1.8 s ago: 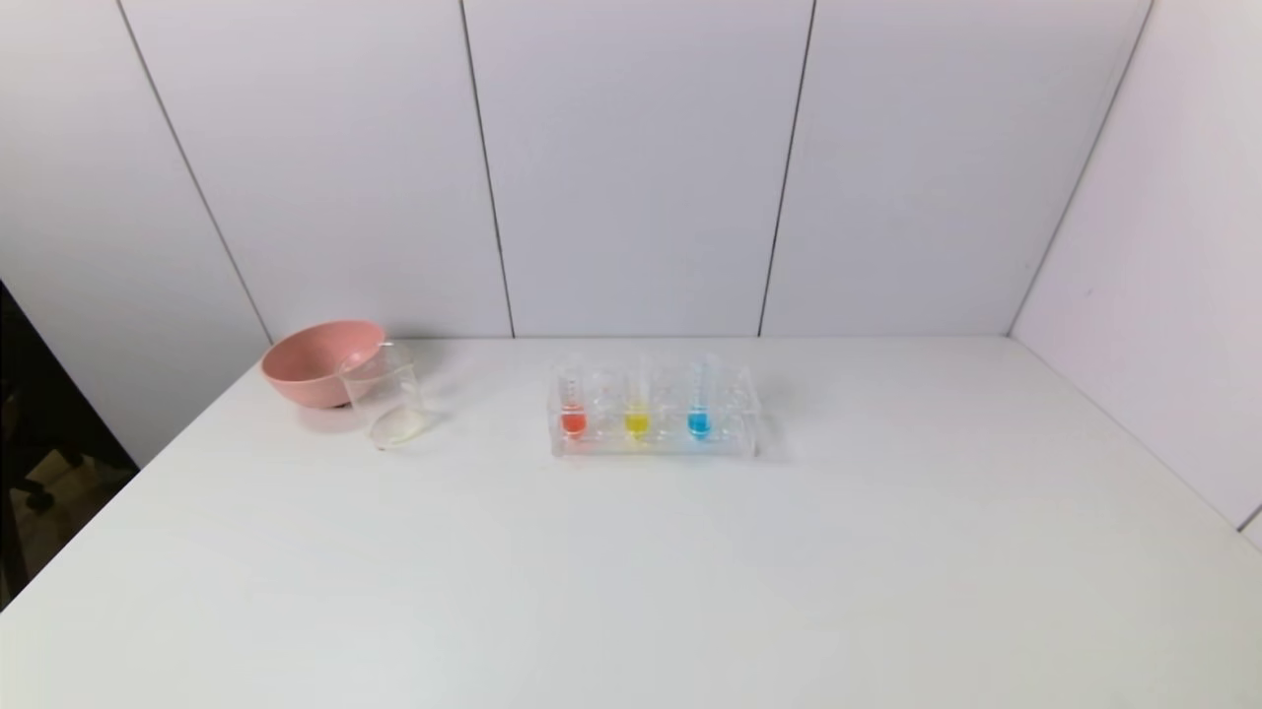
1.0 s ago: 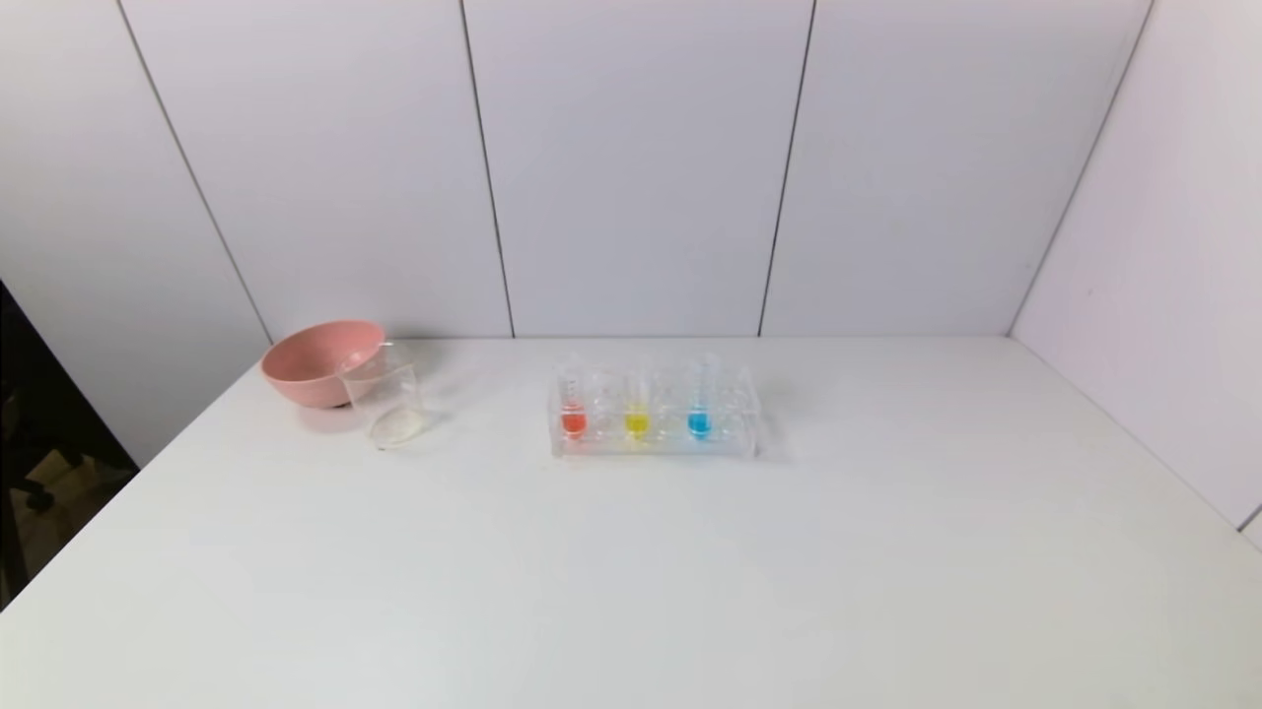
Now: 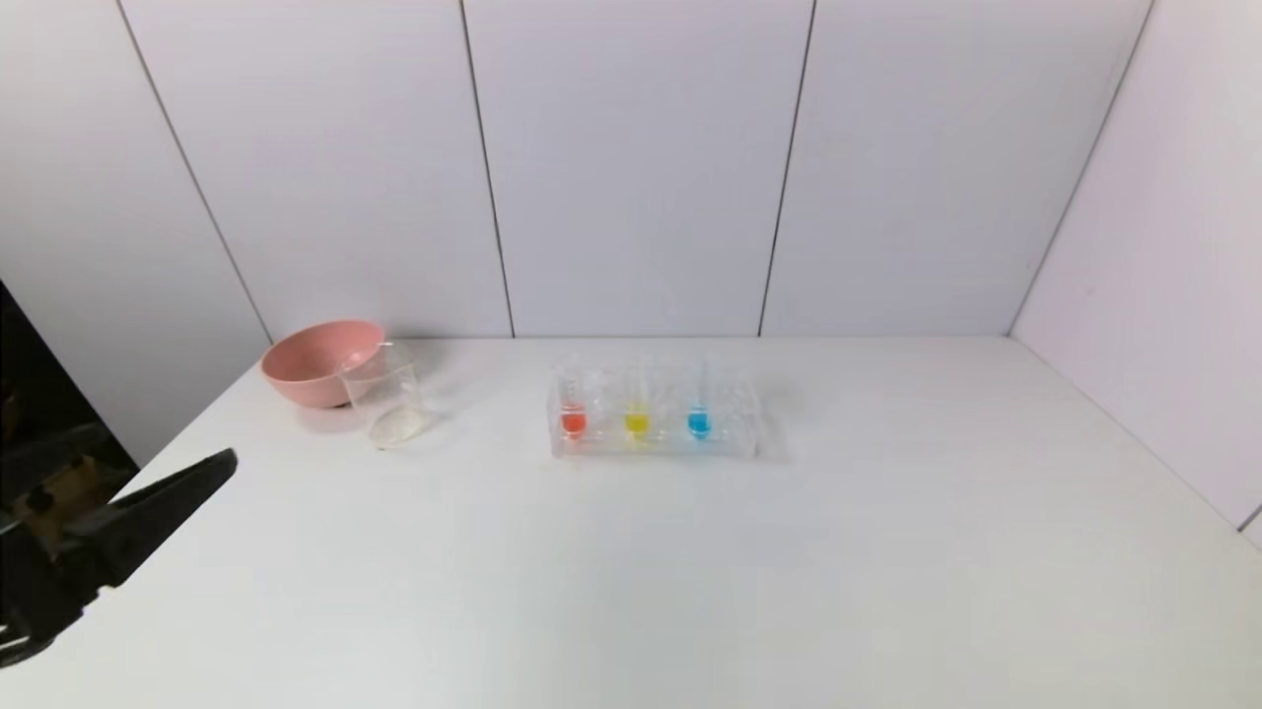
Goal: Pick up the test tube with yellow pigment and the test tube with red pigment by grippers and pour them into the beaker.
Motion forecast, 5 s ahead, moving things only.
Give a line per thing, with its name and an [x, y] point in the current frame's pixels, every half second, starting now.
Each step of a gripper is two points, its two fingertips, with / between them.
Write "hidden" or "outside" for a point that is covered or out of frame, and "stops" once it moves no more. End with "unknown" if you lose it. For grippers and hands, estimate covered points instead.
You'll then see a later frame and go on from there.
test tube with red pigment: [572, 400] [572, 400] [572, 400] [572, 400] [572, 400] hidden hidden [570, 362] [560, 347] [423, 352] [296, 386]
robot's left gripper: [120, 429]/[234, 447] [354, 392]/[440, 410] [473, 393]/[560, 404] [505, 373]/[591, 377] [518, 373]/[601, 377] [547, 375]/[595, 378] [568, 370]/[586, 371] [564, 335]/[584, 337] [549, 303]/[571, 305] [405, 316]/[423, 320] [285, 353]/[301, 361]

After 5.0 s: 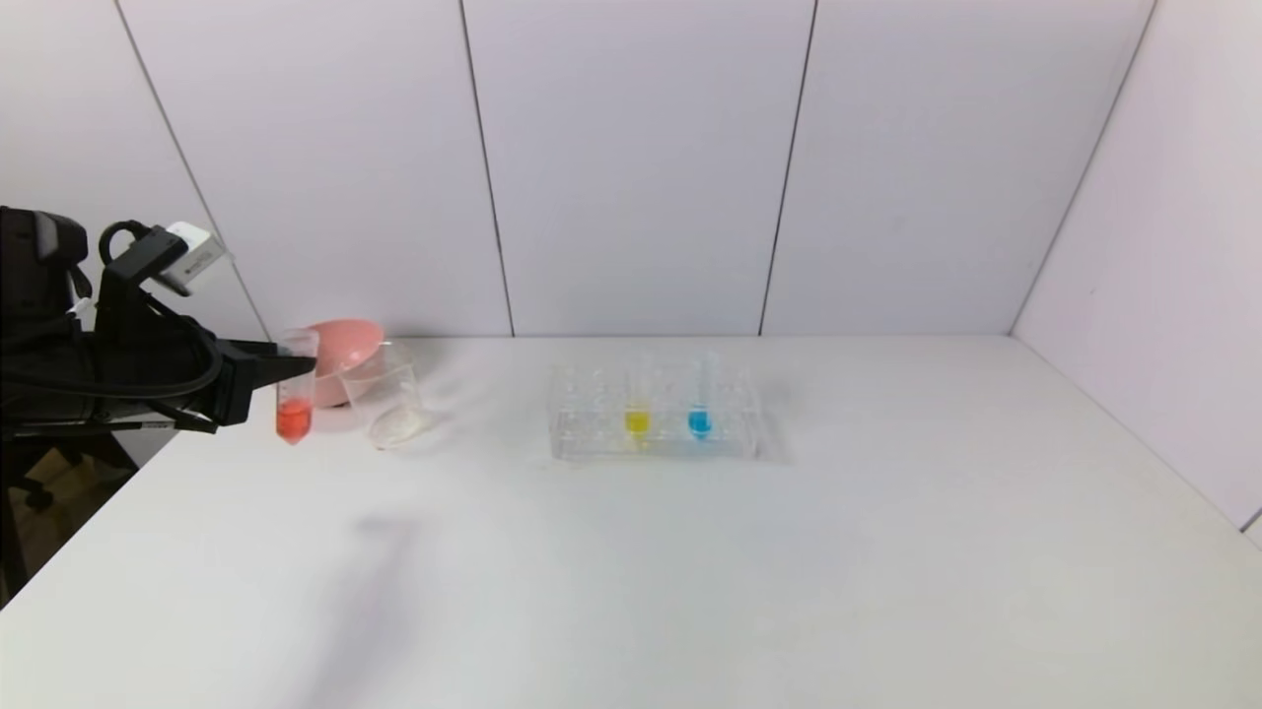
test tube with red pigment: [296, 386] [286, 362] [292, 349] [295, 362] [290, 358] [294, 357] [290, 358] [294, 360] [294, 359] [288, 355] [285, 347]
robot's left gripper: [285, 353]/[301, 361] [281, 326]/[295, 334] [292, 314]/[304, 323] [305, 334]/[314, 345] [307, 330]/[315, 345] [317, 331]/[323, 347] [314, 333]/[320, 350] [323, 341]/[327, 358] [322, 345]/[326, 363] [316, 346]/[318, 364] [321, 324]/[328, 341]

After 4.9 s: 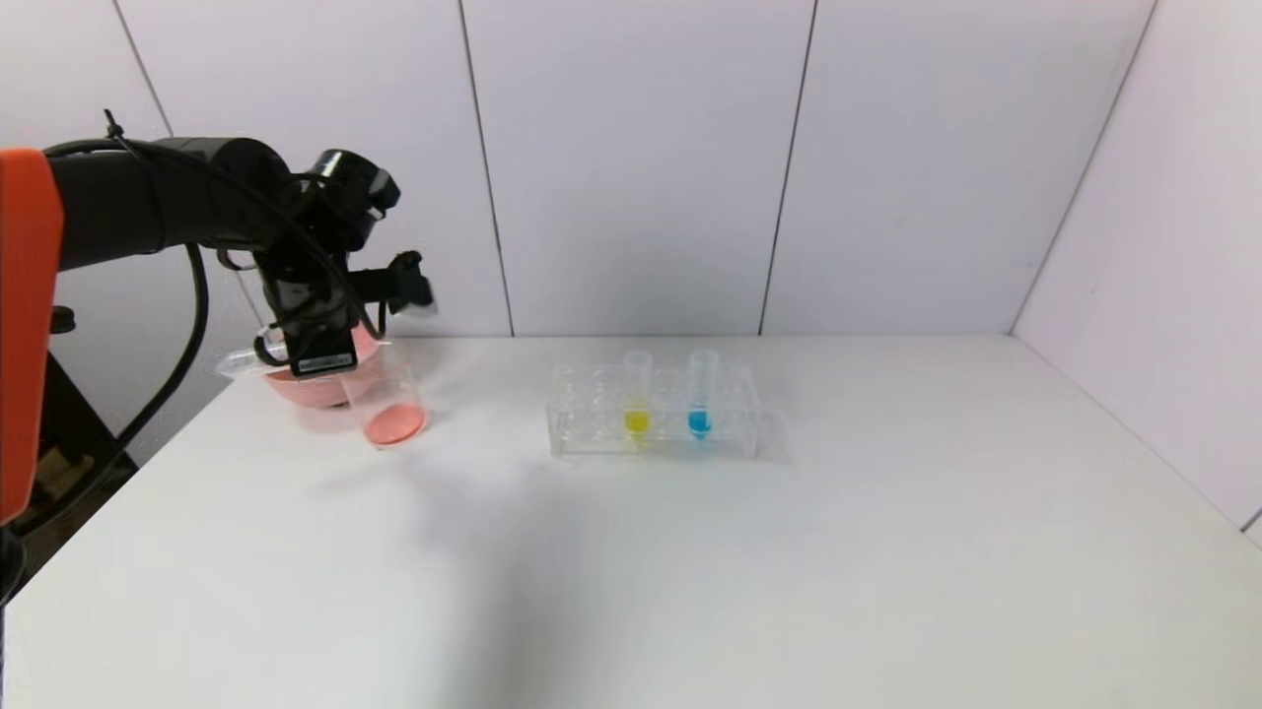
test tube with red pigment: [284, 353] [289, 332] [295, 312] [301, 296] [320, 333] [326, 350] [332, 366] [333, 368] hidden hidden [333, 368]
robot's left gripper: [317, 335]/[321, 353] [311, 272]/[326, 283] [277, 234]/[299, 233] [277, 260]/[298, 258] [291, 282]/[310, 279] [286, 295]/[327, 288] [260, 293]/[346, 279] [242, 276]/[337, 269] [312, 326]/[407, 340] [455, 384]/[541, 429] [543, 375]/[636, 401]

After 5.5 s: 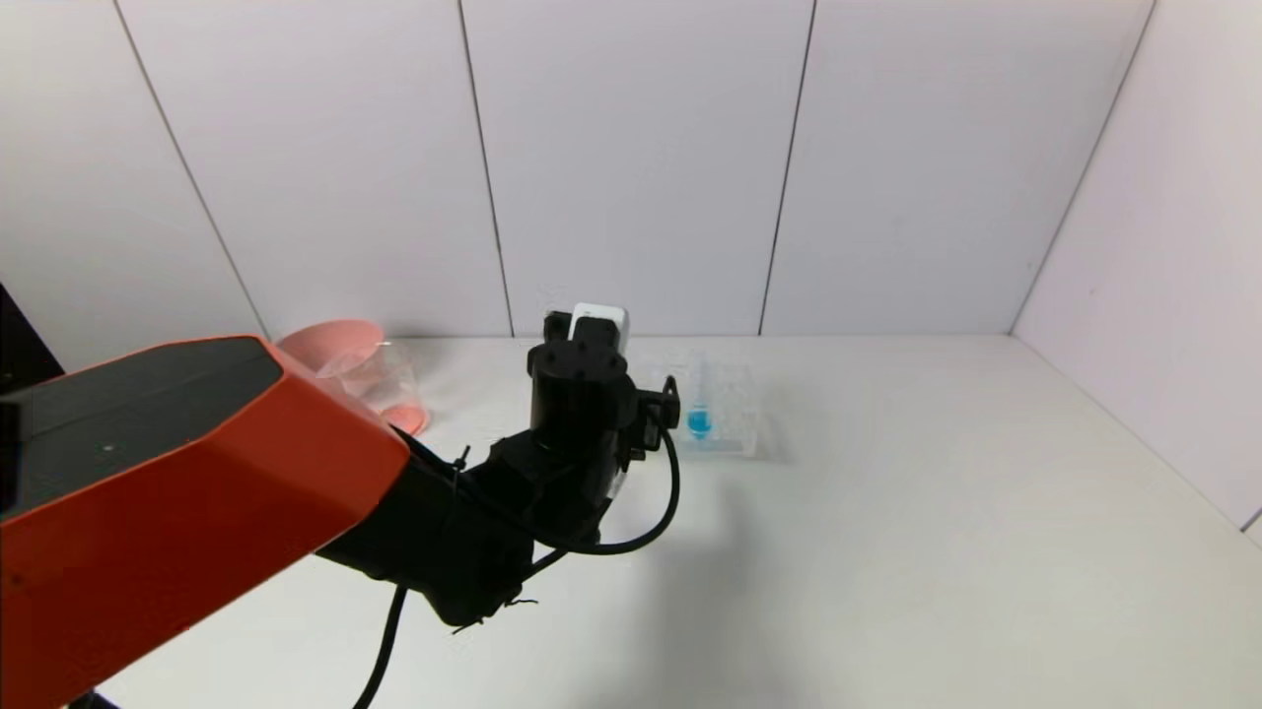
test tube with yellow pigment: [637, 400] hidden hidden hidden hidden hidden hidden [538, 336] [383, 345] [290, 349] [264, 349]
robot's left gripper: [576, 368]/[665, 379] [596, 363]/[680, 369] [597, 357]/[678, 361] [614, 356]/[656, 358] [625, 353]/[645, 354] [623, 311]/[644, 312] [617, 284]/[639, 285] [545, 285]/[567, 290] [381, 289]/[402, 293] [282, 294]/[300, 300] [279, 298]/[294, 306]

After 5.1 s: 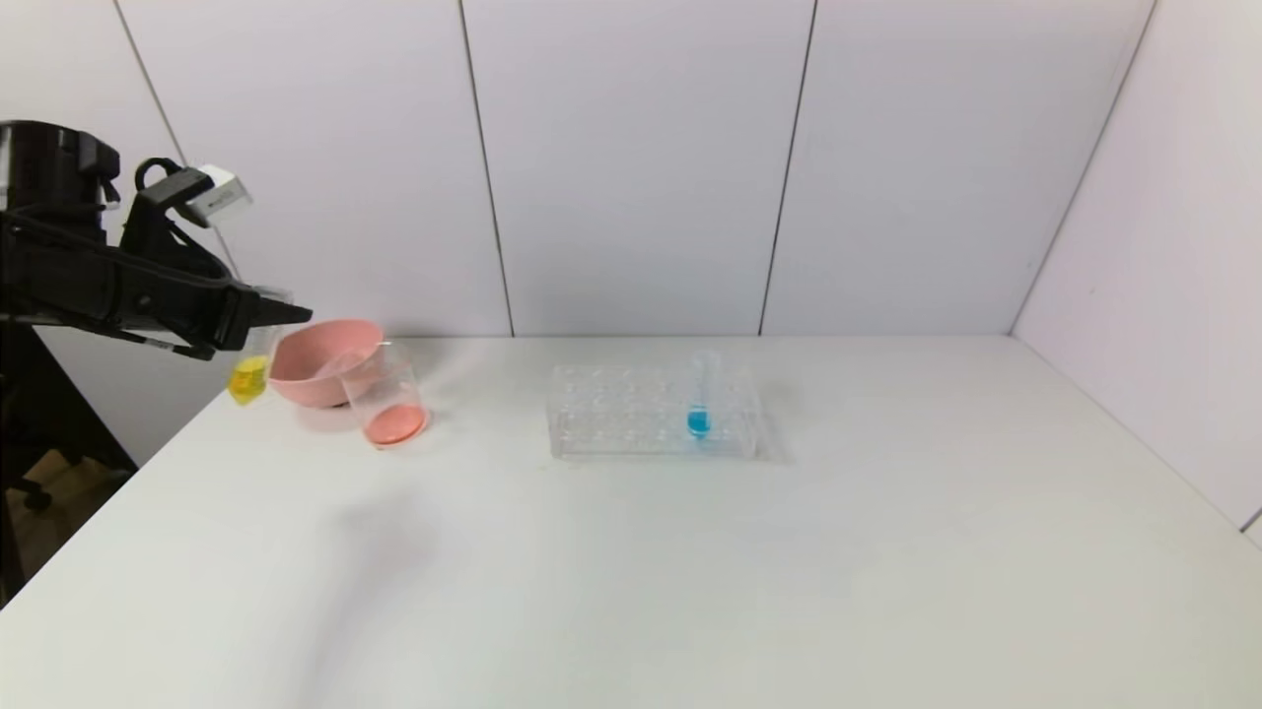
test tube with yellow pigment: [260, 349] [264, 354] [260, 358] [260, 357] [270, 346] [273, 337] [262, 336] [257, 340] [262, 341] [273, 343] [302, 332]
robot's left gripper: [281, 303]/[296, 310] [296, 313]/[308, 322] [308, 326]/[316, 338] [310, 331]/[317, 346] [332, 321]/[338, 338] [315, 321]/[321, 339] [308, 320]/[312, 340] [302, 325]/[304, 345] [312, 327]/[314, 347] [319, 325]/[326, 344] [321, 285]/[340, 294]

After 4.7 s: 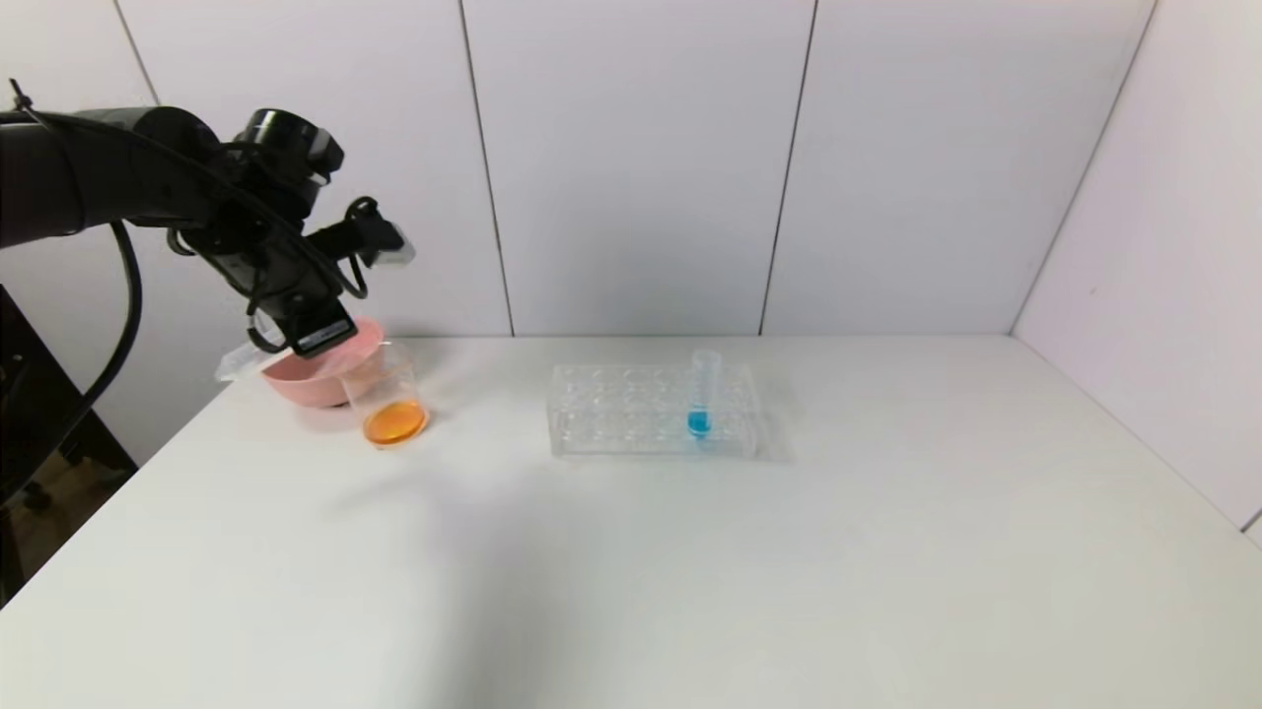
test tube with yellow pigment: [278, 345] [309, 328] [272, 339] [259, 312] [300, 320] [311, 328] [305, 319] [308, 312] [317, 344] [319, 354] [319, 354]
robot's left gripper: [321, 317]/[332, 334] [318, 283]/[340, 288] [258, 298]/[284, 300] [241, 255]/[265, 251] [275, 263]/[295, 258] [282, 275]/[302, 271] [272, 264]/[293, 259] [265, 257]/[298, 251] [240, 265]/[324, 250] [230, 242]/[328, 233] [71, 207]/[206, 209]

